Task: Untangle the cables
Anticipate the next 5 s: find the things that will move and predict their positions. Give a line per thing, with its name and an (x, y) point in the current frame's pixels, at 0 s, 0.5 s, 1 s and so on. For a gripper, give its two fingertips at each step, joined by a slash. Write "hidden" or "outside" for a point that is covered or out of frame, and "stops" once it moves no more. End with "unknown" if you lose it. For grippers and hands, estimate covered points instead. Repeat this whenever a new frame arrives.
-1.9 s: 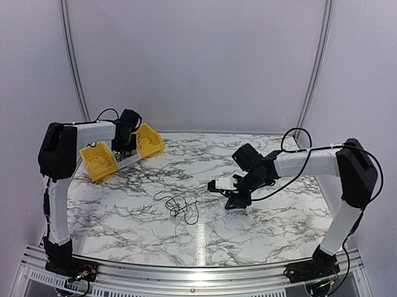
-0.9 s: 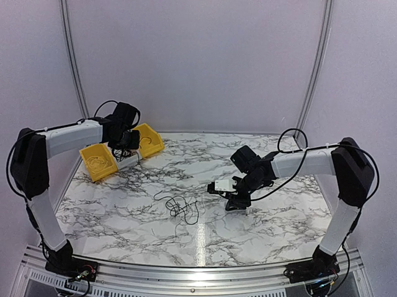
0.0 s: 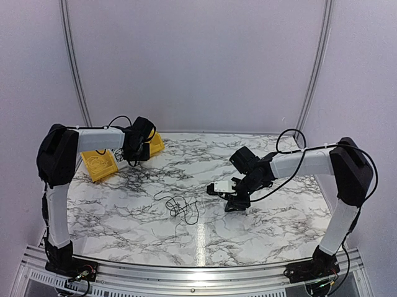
robot's left gripper: (134, 156)/(142, 156) (137, 157)/(137, 157) (127, 140)/(127, 140) (123, 148)/(123, 148) (121, 151)/(123, 151) (118, 140)/(123, 139) (121, 138)/(127, 137) (155, 129)/(177, 136) (127, 175)/(151, 180) (107, 171)/(133, 171) (151, 180)/(168, 184)
robot's right gripper: (226, 211)/(226, 199) (226, 212)/(225, 200) (226, 213)/(226, 201) (226, 214)/(226, 202) (226, 214)/(226, 202) (226, 214)/(226, 202) (226, 214)/(226, 202) (220, 201)/(221, 188) (209, 193)/(212, 182) (198, 194)/(201, 187) (199, 194)/(199, 194)

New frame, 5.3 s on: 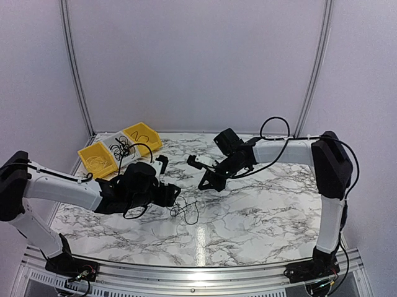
thin dark cable: (178, 207) (178, 207) (188, 200) stops
thin white cable: (190, 208) (191, 207) (198, 185) (222, 165) (228, 170) (222, 192) (217, 200) (215, 199) (176, 155) (113, 149) (101, 156)
robot's left gripper: (164, 186)/(180, 190) (184, 185)/(198, 187) (183, 191)/(194, 191) (182, 194)/(192, 193) (173, 181)/(187, 182) (191, 167)/(203, 175) (206, 180)/(213, 187) (208, 181)/(208, 181) (165, 138)/(165, 138) (102, 124)/(102, 124) (86, 133)/(86, 133)
robot's right gripper: (200, 188)/(200, 188) (201, 186)/(201, 186) (208, 163)/(208, 163) (238, 138)/(238, 137) (235, 152)/(235, 152) (221, 173)/(221, 173) (217, 181)/(217, 181) (218, 184)/(218, 177) (231, 165)/(233, 154) (228, 171)/(230, 160) (227, 175)/(228, 164)

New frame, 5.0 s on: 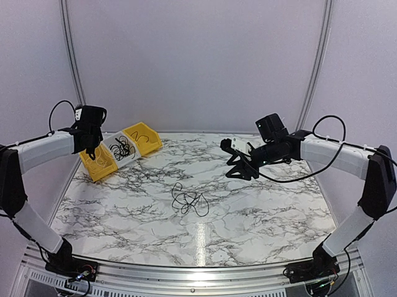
thin dark cable: (189, 201) (189, 201) (189, 201) (189, 201) (189, 201) (189, 201) (189, 201) (189, 201) (188, 198) (194, 194) (197, 193)
robot's left gripper: (84, 133)/(84, 133) (76, 134)/(76, 134) (71, 127)/(71, 127) (85, 145)/(85, 144) (89, 149)/(90, 149) (79, 137)/(91, 132) (157, 141)/(169, 142) (162, 164)/(174, 165) (163, 163)/(174, 165) (185, 170)/(195, 174) (193, 185)/(201, 186)
robot's right gripper: (226, 176)/(228, 164) (224, 181)/(225, 169) (223, 185)/(224, 173) (223, 187)/(224, 175) (222, 191)/(222, 179) (221, 192)/(221, 180) (215, 195)/(216, 184) (207, 202)/(210, 193) (205, 197)/(205, 197) (206, 180)/(206, 180) (206, 182)/(206, 182)

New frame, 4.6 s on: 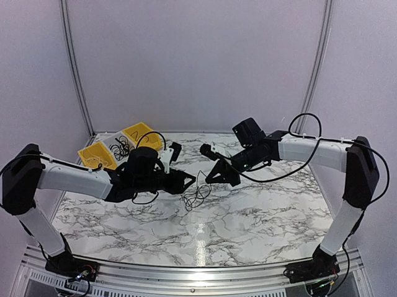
thin dark cable: (197, 194) (197, 193) (205, 134) (212, 180) (205, 211) (196, 222) (193, 225) (193, 225) (194, 209) (183, 159) (164, 121)
robot's left gripper: (186, 177)/(195, 180) (193, 184)/(201, 184) (185, 188)/(193, 187) (173, 190)/(182, 188) (160, 179)/(170, 179) (153, 165)/(163, 167) (166, 195)/(176, 196) (181, 206)/(189, 205) (194, 197)/(194, 197) (168, 90)/(168, 90) (141, 68)/(141, 68)
robot's right gripper: (207, 182)/(207, 181) (206, 182)/(206, 182) (226, 101)/(226, 100) (222, 136)/(222, 136) (214, 166)/(214, 166) (203, 198)/(202, 185) (212, 223)/(210, 208) (211, 228)/(209, 214) (216, 213)/(216, 198) (219, 202)/(221, 186) (219, 205)/(221, 190)

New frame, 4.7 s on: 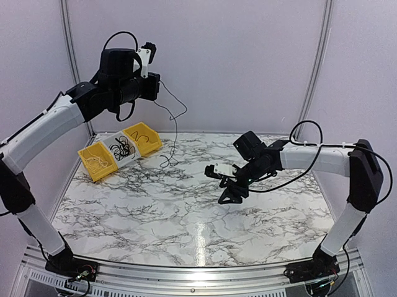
thin dark cable: (171, 126) (158, 117) (145, 108) (143, 117) (145, 131) (143, 133) (142, 133) (142, 135) (142, 136) (141, 136) (143, 139)
robot's left gripper: (156, 80)/(156, 80) (132, 54)/(132, 54) (123, 45)/(123, 45) (129, 74)/(129, 74) (132, 111)/(132, 111) (122, 112)/(122, 112) (121, 106)/(121, 106) (125, 114)/(125, 114) (117, 127)/(117, 127) (119, 116)/(119, 116) (133, 128)/(133, 128)
robot's right gripper: (219, 203)/(221, 187) (219, 211)/(220, 195) (219, 215)/(220, 199) (220, 218)/(221, 202) (221, 219)/(221, 204) (220, 220)/(220, 205) stops

